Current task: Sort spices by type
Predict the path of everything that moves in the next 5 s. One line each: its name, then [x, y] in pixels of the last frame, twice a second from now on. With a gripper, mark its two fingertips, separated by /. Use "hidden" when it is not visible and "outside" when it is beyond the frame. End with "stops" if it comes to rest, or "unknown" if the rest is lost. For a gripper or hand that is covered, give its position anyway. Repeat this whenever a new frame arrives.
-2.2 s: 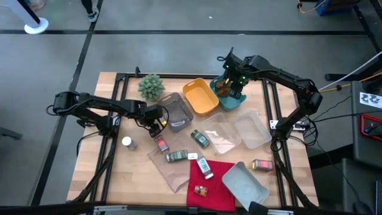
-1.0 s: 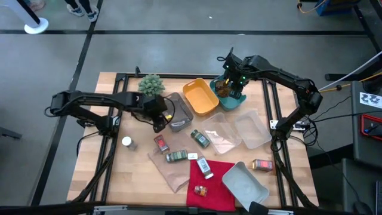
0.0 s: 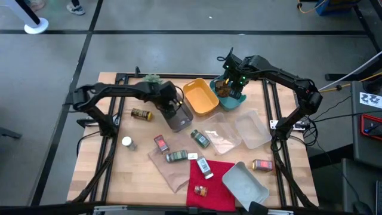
robot's left gripper: [169, 105]/[172, 110] [169, 106]/[173, 112] [169, 104]/[172, 110] [174, 103]/[176, 110] [177, 100]/[178, 108] [177, 106]/[178, 114] [177, 107]/[179, 114] [177, 109]/[179, 117] stops
robot's right gripper: [235, 88]/[237, 84] [235, 88]/[237, 84] [235, 88]/[237, 84] [236, 89]/[237, 85] [245, 106]/[247, 101] [250, 134]/[251, 129] [268, 154]/[268, 149] [265, 160]/[267, 153] [264, 166]/[265, 155] stops

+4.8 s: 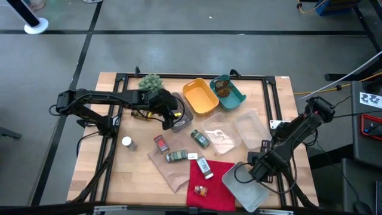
spice container with red lid and pink label: hidden hidden hidden hidden [268, 161] [269, 162] [267, 157] hidden hidden [207, 126] [188, 125]
robot's left gripper: [177, 110]/[178, 118] [178, 112]/[179, 120] [178, 112]/[179, 120] [181, 111]/[182, 119] [181, 112]/[182, 120] [181, 112]/[182, 120] [181, 112]/[182, 120] [181, 112]/[182, 120] [188, 116]/[188, 124] [185, 114]/[184, 123] [171, 112]/[172, 122]
robot's right gripper: [264, 168]/[265, 157] [264, 168]/[265, 157] [265, 168]/[266, 161] [268, 169]/[269, 163] [271, 166]/[272, 159] [273, 166]/[274, 160] [271, 158]/[272, 151] [254, 142]/[254, 135] [237, 127]/[236, 120] [208, 127]/[206, 119] [192, 126]/[190, 118]

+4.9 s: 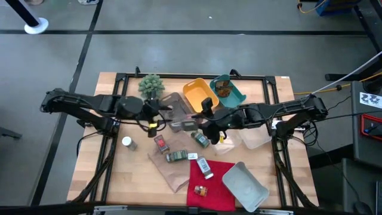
spice container with red lid and pink label: [189, 124] [184, 129] [184, 128] [183, 127] [182, 127] [181, 127] stops
robot's left gripper: [172, 110]/[172, 120] [175, 115]/[175, 125] [179, 113]/[179, 123] [179, 114]/[179, 123] [181, 113]/[180, 122] [170, 114]/[170, 125] [175, 113]/[175, 125] [177, 115]/[177, 127] [177, 114]/[177, 125] [182, 117]/[181, 129] [182, 118]/[181, 129]
robot's right gripper: [194, 125]/[192, 117] [188, 130]/[185, 122] [187, 130]/[185, 122] [187, 129]/[184, 121] [186, 129]/[184, 120] [183, 131]/[181, 122] [181, 131]/[180, 121] stops

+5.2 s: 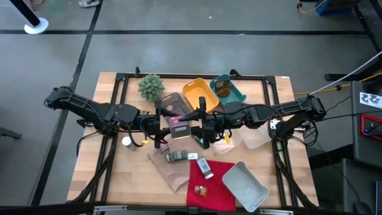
robot's left gripper: [182, 118]/[181, 129] [181, 119]/[181, 130] [181, 118]/[181, 129] [178, 114]/[178, 125] [180, 113]/[181, 124] [181, 110]/[182, 121] [181, 110]/[182, 121] [180, 107]/[183, 123] [181, 112]/[182, 123] [181, 114]/[182, 124] [181, 117]/[182, 123]

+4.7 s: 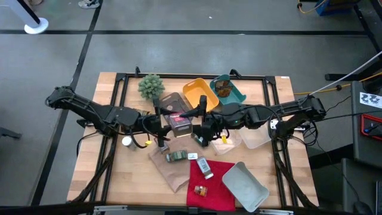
spice container with red lid and pink label: [181, 124] [181, 122] [181, 121] [182, 124] [182, 122] [181, 120] [181, 108] [189, 96] [190, 92] [191, 89] [191, 88]
robot's left gripper: [181, 115]/[182, 124] [181, 117]/[182, 123] [180, 112]/[181, 121] [180, 113]/[181, 126] [180, 114]/[181, 124] [178, 111]/[180, 121] [174, 101]/[175, 109] [187, 88]/[185, 93] [194, 85]/[190, 88] stops
robot's right gripper: [181, 125]/[180, 114] [181, 123]/[181, 113] [181, 122]/[181, 113] [182, 123]/[181, 114] [182, 123]/[181, 114] [187, 117]/[188, 105] [201, 117]/[201, 107] [219, 111]/[220, 100] [229, 114]/[230, 102] [229, 115]/[230, 103] [217, 114]/[219, 103]

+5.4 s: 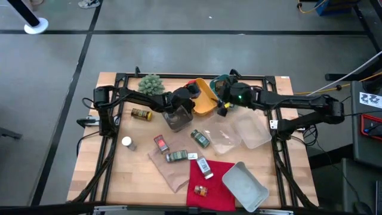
robot's left gripper: [195, 83]/[190, 86] [195, 84]/[190, 86] [195, 86]/[190, 88] [195, 87]/[190, 89] [198, 88]/[192, 91] [198, 88]/[192, 91] [198, 88]/[192, 91] [198, 85]/[193, 88] [197, 79]/[193, 84] [189, 82]/[188, 90] [175, 111]/[179, 120]
robot's right gripper: [211, 98]/[215, 89] [200, 93]/[204, 85] [196, 95]/[200, 87] [197, 98]/[200, 90] [197, 98]/[200, 90] [197, 98]/[200, 90] [199, 99]/[201, 91] [201, 96]/[204, 88] [208, 93]/[212, 84] [210, 102]/[213, 94] [209, 109]/[210, 100]

